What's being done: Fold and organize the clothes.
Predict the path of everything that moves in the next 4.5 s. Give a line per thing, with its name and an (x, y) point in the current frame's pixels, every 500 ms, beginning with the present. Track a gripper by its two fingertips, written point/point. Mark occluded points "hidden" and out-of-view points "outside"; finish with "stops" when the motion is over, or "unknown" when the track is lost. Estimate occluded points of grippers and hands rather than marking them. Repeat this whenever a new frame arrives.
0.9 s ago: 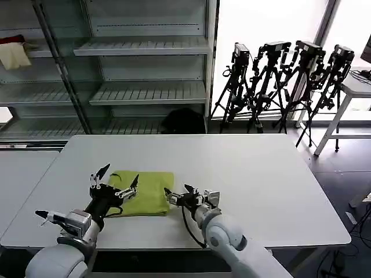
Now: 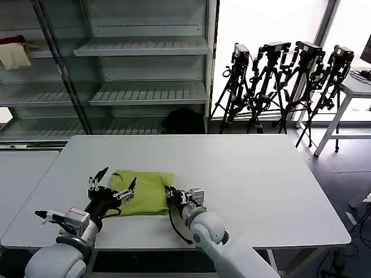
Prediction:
folded green shirt: (140, 193) (151, 189) (173, 184) stops
robot's left gripper: (109, 168)/(133, 176) (110, 169)/(133, 176) (112, 169)/(135, 177) (112, 170)/(136, 177) (113, 182)/(137, 187) (101, 195)/(127, 198) (90, 209)/(117, 210) (86, 213)/(113, 213) (81, 214)/(109, 214) (81, 216)/(108, 216)
robot's right gripper: (168, 187)/(168, 187) (175, 181)/(175, 181) (196, 171)/(213, 167) (225, 160)/(242, 155) (261, 166)/(284, 164) (285, 202)/(312, 202) (288, 213)/(316, 213) (286, 215)/(314, 214) (284, 217)/(312, 216) (282, 221)/(309, 220)

